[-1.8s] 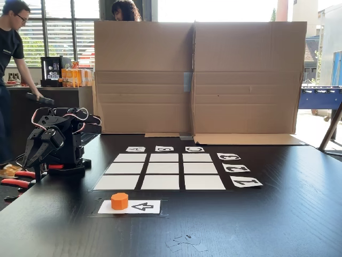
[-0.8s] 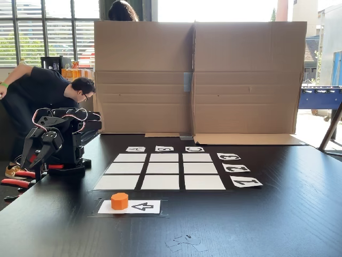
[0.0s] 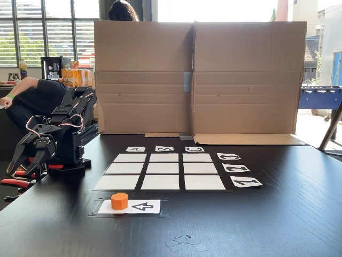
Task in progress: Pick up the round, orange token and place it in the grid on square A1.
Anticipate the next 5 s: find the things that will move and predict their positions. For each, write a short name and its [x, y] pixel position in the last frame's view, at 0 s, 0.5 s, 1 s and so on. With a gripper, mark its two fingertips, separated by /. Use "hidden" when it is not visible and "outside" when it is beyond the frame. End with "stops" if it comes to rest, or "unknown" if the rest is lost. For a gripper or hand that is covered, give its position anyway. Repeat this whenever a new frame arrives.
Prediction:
orange token: [120, 201] [120, 201] [120, 201] [120, 201] [120, 201] [120, 201] [120, 201] [120, 201] [118, 201] [111, 185] [101, 158]
black robot gripper: [9, 174]/[27, 175] [29, 175]/[46, 173] [55, 175]/[80, 169] [80, 179]/[116, 170] [94, 187]/[130, 177] [100, 195]/[136, 183] [106, 202]/[142, 190] [108, 204]/[137, 195] [108, 206]/[130, 200] [102, 190]/[121, 186] [92, 163]/[112, 159]

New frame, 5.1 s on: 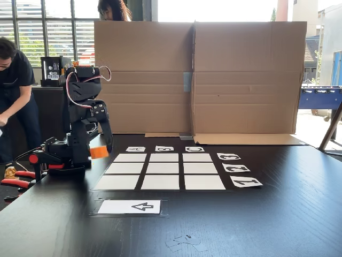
orange token: [99, 152] [97, 148] [104, 162] [111, 174] [112, 176] [114, 178] stops
black robot gripper: [90, 157]/[110, 153] [88, 153]/[106, 148] [97, 167]/[113, 162] [103, 178]/[119, 173] [105, 180]/[122, 174] [107, 181]/[125, 175] [106, 183]/[135, 171] [99, 167]/[132, 155] [81, 137]/[111, 130] [53, 135]/[75, 134] [34, 145]/[50, 146]

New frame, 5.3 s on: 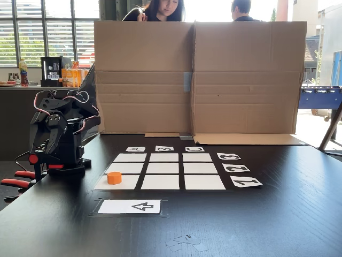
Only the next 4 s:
black robot gripper: [31, 159]/[46, 160] [32, 169]/[44, 171] [31, 173]/[39, 174] [30, 173]/[36, 174] [30, 173]/[34, 174] stops

